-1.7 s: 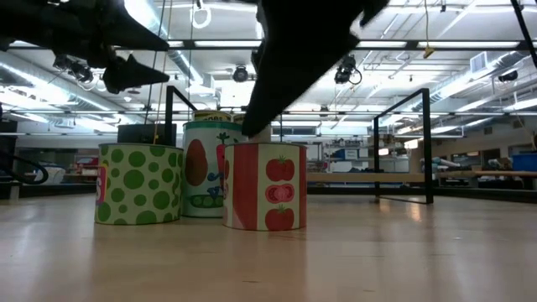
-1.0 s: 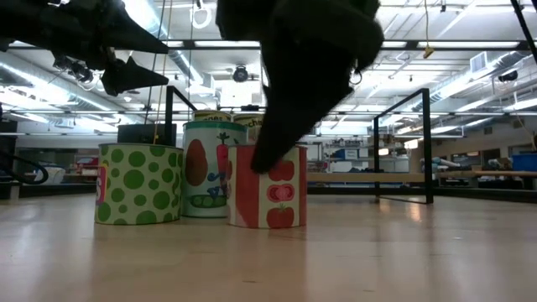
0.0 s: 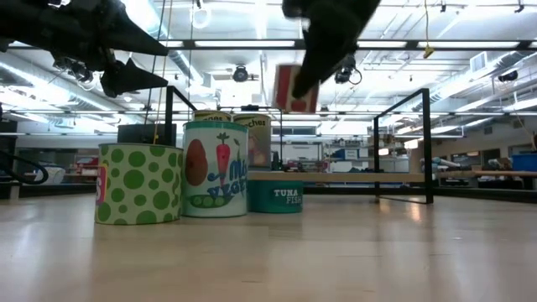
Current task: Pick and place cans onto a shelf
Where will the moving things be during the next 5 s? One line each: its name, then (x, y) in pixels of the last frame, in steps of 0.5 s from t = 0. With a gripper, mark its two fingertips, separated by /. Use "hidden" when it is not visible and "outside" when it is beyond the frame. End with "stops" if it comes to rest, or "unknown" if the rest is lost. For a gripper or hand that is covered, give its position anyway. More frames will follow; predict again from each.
red striped tomato can: (296, 89) (296, 115) (296, 141) (296, 157) (290, 158) stops
robot's left gripper: (168, 84)/(169, 53) (168, 83)/(169, 53) (168, 84)/(168, 54) (167, 86)/(168, 56) (167, 87)/(168, 56) (166, 89)/(167, 59) (165, 94)/(152, 60) (168, 77)/(150, 39) (151, 59)/(131, 19) (146, 42)/(115, 5) (137, 57)/(102, 21)
robot's right gripper: (295, 96)/(299, 98) (294, 141)/(303, 143) (290, 161)/(298, 162) (299, 138)/(307, 140) (305, 153)/(315, 146) (306, 129)/(315, 128) (267, 50)/(273, 70) (173, 1)/(186, 41) (111, 71)/(128, 90) (106, 99)/(117, 111) (118, 119)/(125, 119)

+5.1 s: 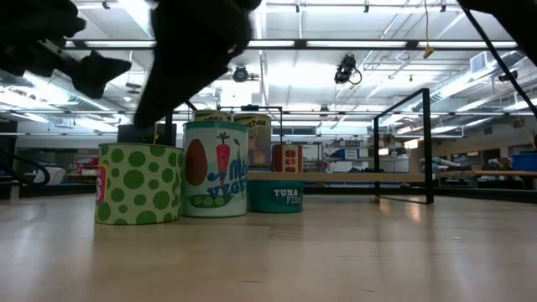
green dotted peas can: (139, 184) (139, 184) (140, 184) (144, 184) (144, 185) (173, 131) (247, 57) (312, 60) (320, 78) (330, 60) (330, 57)
robot's left gripper: (131, 67)/(88, 28) (141, 86)/(105, 44) (129, 102)/(62, 63) (144, 165)/(89, 152) (176, 186)/(138, 190) (180, 161)/(158, 150) (285, 63)/(298, 42) (311, 55)/(328, 57) (318, 81)/(337, 70) (327, 65)/(347, 52) (329, 62)/(349, 48)
robot's right gripper: (137, 119)/(140, 117) (264, 35)/(257, 37) (316, 63)/(310, 64) (330, 84)/(321, 80) (332, 79)/(322, 78) (341, 87)/(328, 83) (356, 59)/(343, 73) (348, 19)/(343, 57) (355, 66)/(348, 75) (342, 72)/(340, 81) (325, 71)/(325, 80)

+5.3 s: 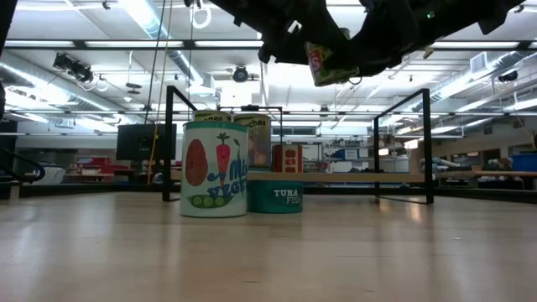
green dotted peas can: (331, 57) (332, 59) (335, 64) (338, 70) (333, 82) (327, 96) (314, 119) (300, 144) (318, 154) stops
robot's left gripper: (329, 62)/(349, 47) (332, 61)/(352, 45) (337, 63)/(353, 46) (340, 47)/(359, 23) (325, 45)/(338, 27) (278, 26)/outside (256, 48)/(249, 21) (214, 16)/outside (210, 6)/outside stops
robot's right gripper: (322, 68)/(323, 77) (324, 71)/(324, 79) (327, 79)/(327, 86) (329, 85)/(329, 91) (329, 83)/(329, 89) (322, 109)/(325, 113) (293, 134)/(301, 135) (291, 157)/(300, 155) (299, 172)/(307, 168) (300, 149)/(305, 145) (336, 147)/(335, 133)

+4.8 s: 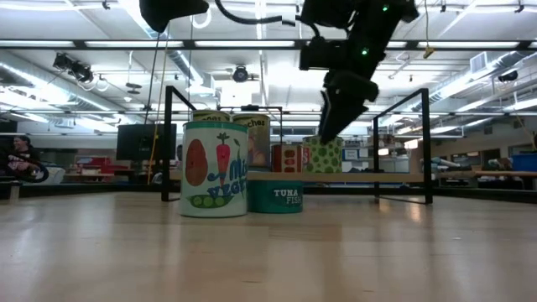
green dotted peas can: (322, 154) (320, 155) (316, 156) (309, 156) (301, 155) (294, 155) stops
robot's left gripper: (208, 9)/outside (210, 11)/outside (209, 14)/outside (208, 14)/outside (207, 17)/outside (207, 17)/outside (205, 22)/outside (205, 22)/outside (204, 22)/outside (159, 65)/(137, 33) (147, 52)/(125, 24)
robot's right gripper: (321, 143)/(319, 136) (335, 145)/(338, 129) (341, 149)/(340, 130) (326, 152)/(322, 138) (320, 151)/(314, 138) (311, 146)/(306, 135) (318, 142)/(312, 133) (314, 138)/(312, 121) (313, 127)/(307, 115) (298, 86)/(288, 91) (267, 82)/(261, 93)

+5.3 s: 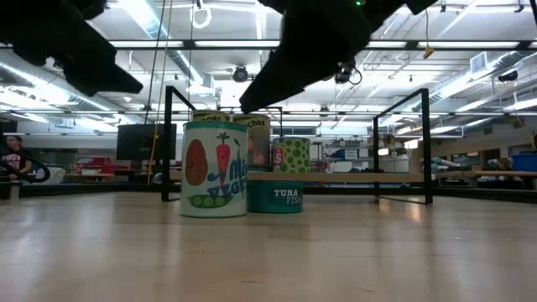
white mixed vegetables can: (215, 169) (215, 169) (215, 169) (215, 169) (235, 142) (271, 120) (312, 133) (335, 143) (331, 147) stops
teal tuna fish can: (275, 196) (275, 196) (275, 196) (275, 196) (288, 196) (301, 196) stops
robot's left gripper: (141, 89)/(115, 56) (148, 101)/(127, 71) stops
robot's right gripper: (243, 104)/(243, 110) (198, 88)/(202, 94) (196, 116)/(197, 115) (201, 140)/(199, 137) (199, 146)/(202, 144) (269, 52)/(271, 61) (324, 100)/(332, 101) (315, 134)/(326, 136) (313, 142)/(324, 141) (312, 115)/(323, 118) (315, 77)/(318, 86)

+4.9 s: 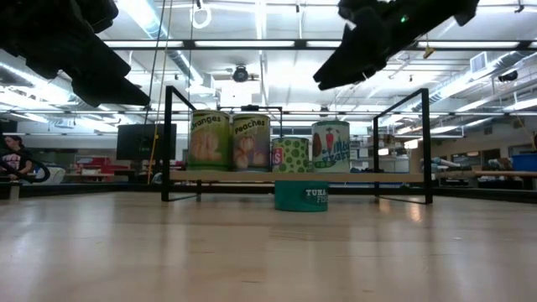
teal tuna fish can: (301, 196) (301, 196) (301, 196) (316, 183) (340, 161) (364, 139) (374, 148) (376, 159) stops
robot's left gripper: (149, 102)/(129, 73) (149, 102)/(131, 72) (149, 102)/(130, 72) (149, 102)/(130, 74) (149, 102)/(130, 73) (149, 103)/(130, 73) (149, 103)/(131, 73) (149, 103)/(131, 73) (149, 103)/(131, 73) (149, 101)/(131, 70) (148, 53)/(129, 22)
robot's right gripper: (313, 81)/(319, 89) (318, 133)/(311, 134) (297, 179)/(274, 163) (301, 204)/(279, 188) (314, 201)/(298, 190) (368, 144)/(349, 140) (375, 159)/(364, 152) (377, 165)/(368, 158) (377, 167)/(368, 158) (361, 123)/(356, 119) (365, 76)/(363, 84)

